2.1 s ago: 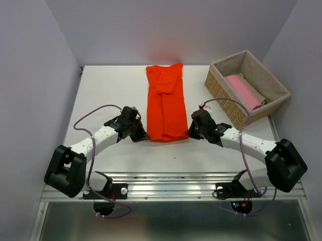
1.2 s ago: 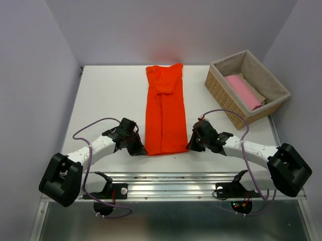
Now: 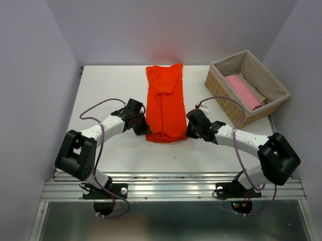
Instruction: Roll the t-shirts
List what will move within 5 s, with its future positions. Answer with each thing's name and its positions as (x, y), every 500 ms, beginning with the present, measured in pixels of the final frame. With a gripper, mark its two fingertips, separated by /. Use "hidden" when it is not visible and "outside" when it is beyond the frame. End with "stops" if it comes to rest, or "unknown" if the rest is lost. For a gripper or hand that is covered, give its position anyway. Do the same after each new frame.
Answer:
robot's left gripper: (151, 133)/(151, 133) (147, 131)/(151, 128) (150, 125)/(150, 125) (160, 136)/(160, 136) (155, 124)/(155, 124) (152, 126)/(152, 126) (151, 132)/(151, 132) (148, 131)/(148, 131) (146, 135)/(146, 135) (155, 132)/(155, 132) (158, 138)/(158, 138)
robot's right gripper: (187, 132)/(187, 132) (184, 125)/(191, 126) (186, 127)/(186, 127) (178, 133)/(178, 133) (176, 130)/(176, 130) (172, 130)/(172, 130) (170, 129)/(170, 129) (177, 125)/(177, 125) (180, 133)/(180, 133) (172, 134)/(172, 134) (172, 137)/(172, 137)

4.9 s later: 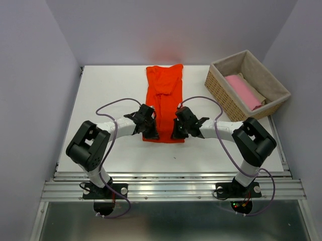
robot's left gripper: (159, 138)/(159, 138) (154, 131)/(154, 131) (136, 132)/(146, 129) (137, 139)/(145, 135) (141, 141)/(147, 138) (145, 139)/(145, 139) (144, 138)/(144, 138) (144, 134)/(144, 134) (143, 129)/(143, 129) (142, 135)/(142, 135) (141, 145)/(141, 145)
robot's right gripper: (172, 137)/(172, 137) (177, 132)/(180, 132) (181, 135)/(189, 137) (181, 138)/(189, 142) (180, 140)/(187, 143) (181, 140)/(183, 141) (183, 140)/(183, 140) (182, 135)/(182, 135) (180, 128)/(180, 128) (179, 131)/(179, 131) (180, 140)/(180, 140)

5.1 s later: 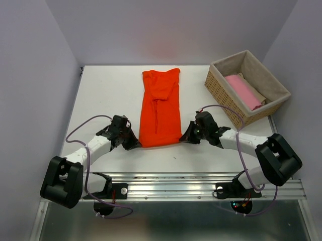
robot's left gripper: (141, 145)/(141, 145) (142, 139)/(142, 139) (143, 131)/(143, 131) (143, 126)/(143, 126) (134, 118)/(139, 116) (133, 118)/(140, 117) (134, 124)/(142, 123) (135, 125)/(143, 123) (136, 125)/(144, 124) (137, 125)/(146, 124) (140, 125)/(146, 126)
robot's right gripper: (180, 139)/(180, 139) (179, 135)/(179, 135) (177, 129)/(177, 129) (177, 127)/(177, 127) (177, 121)/(183, 122) (172, 129)/(183, 124) (171, 128)/(179, 121) (172, 127)/(175, 124) (175, 125)/(175, 125) stops

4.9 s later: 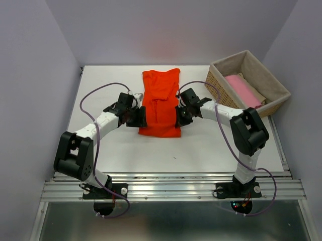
robot's left gripper: (140, 125)/(147, 126) (141, 123)/(149, 124) (146, 125)/(147, 125) (145, 125)/(145, 125) (142, 126)/(142, 126) (134, 115)/(136, 115) (142, 123)/(142, 123) (142, 124)/(142, 124) (140, 118)/(140, 118) (131, 130)/(137, 126) (134, 133)/(138, 131)
robot's right gripper: (176, 127)/(176, 127) (176, 127)/(176, 127) (176, 127)/(176, 127) (176, 126)/(176, 126) (176, 127)/(176, 127) (175, 118)/(181, 117) (175, 121)/(175, 121) (177, 124)/(177, 124) (177, 124)/(177, 124) (176, 131)/(182, 134) (175, 135)/(178, 137)

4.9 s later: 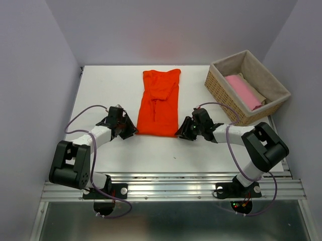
robot's left gripper: (133, 134)/(138, 131) (135, 132)/(138, 130) (134, 134)/(138, 131) (135, 135)/(137, 133) (137, 134)/(137, 134) (137, 130)/(137, 130) (136, 127)/(136, 127) (136, 138)/(136, 138) (133, 128)/(133, 128) (153, 132)/(153, 132) (150, 136)/(150, 136)
robot's right gripper: (175, 134)/(179, 136) (174, 135)/(177, 137) (175, 136)/(176, 137) (175, 136)/(176, 137) (175, 136)/(175, 136) (176, 133)/(176, 133) (175, 130)/(175, 130) (177, 135)/(177, 135) (175, 129)/(178, 130) (161, 136)/(161, 136) (163, 137)/(163, 137)

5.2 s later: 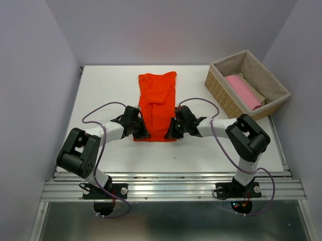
robot's left gripper: (150, 136)/(150, 136) (144, 135)/(144, 135) (142, 135)/(142, 135) (129, 134)/(131, 133) (131, 141)/(134, 138) (132, 141)/(136, 138) (136, 141)/(136, 140) (136, 139)/(136, 139) (136, 133)/(136, 133) (135, 129)/(135, 129) (136, 123)/(136, 123)
robot's right gripper: (166, 137)/(166, 137) (167, 137)/(167, 137) (170, 137)/(170, 137) (172, 131)/(180, 133) (174, 137)/(180, 138) (175, 138)/(178, 139) (175, 140)/(175, 140) (176, 139)/(176, 139) (176, 134)/(176, 134) (176, 127)/(176, 127) (176, 124)/(176, 124)

